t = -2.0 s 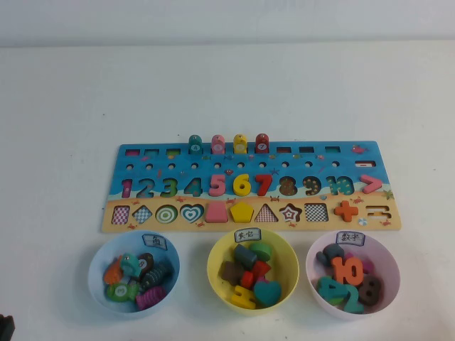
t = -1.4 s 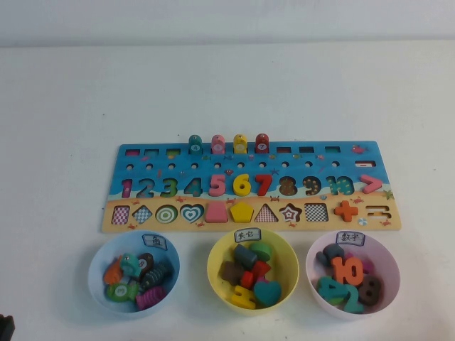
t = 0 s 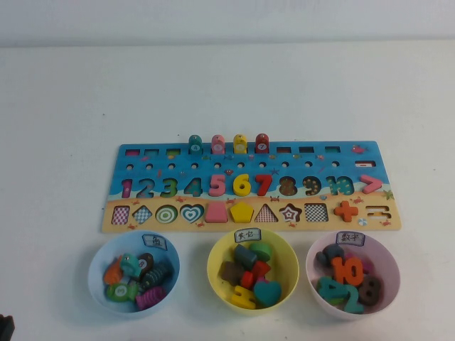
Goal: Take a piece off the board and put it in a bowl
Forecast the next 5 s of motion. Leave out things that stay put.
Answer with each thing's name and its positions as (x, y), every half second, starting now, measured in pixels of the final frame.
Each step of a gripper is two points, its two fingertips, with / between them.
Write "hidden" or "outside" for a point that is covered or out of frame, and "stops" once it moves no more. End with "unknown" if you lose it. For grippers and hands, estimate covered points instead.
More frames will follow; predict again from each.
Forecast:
robot's right gripper: outside outside (397, 185)/(397, 185) (341, 199)/(360, 184) (332, 205)/(349, 193) (357, 220)/(372, 207) (348, 216)/(364, 201) (341, 215)/(359, 199) (333, 210)/(352, 193) (337, 219)/(356, 203) (340, 218)/(353, 208)

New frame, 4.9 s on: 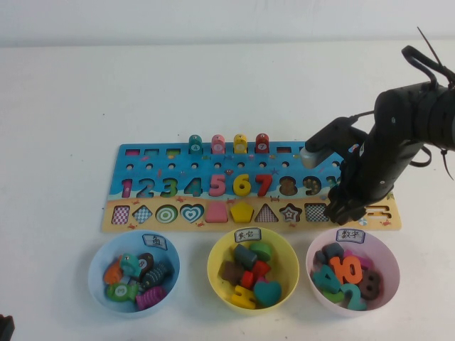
robot's right gripper: (339, 219)/(354, 206) (341, 219)/(353, 209) (343, 220)/(354, 210) (343, 208)/(354, 198) (331, 208)/(343, 198) (242, 258)/(248, 242) (233, 259)/(243, 240) (201, 216)/(201, 215) (313, 225)/(313, 225) outside outside

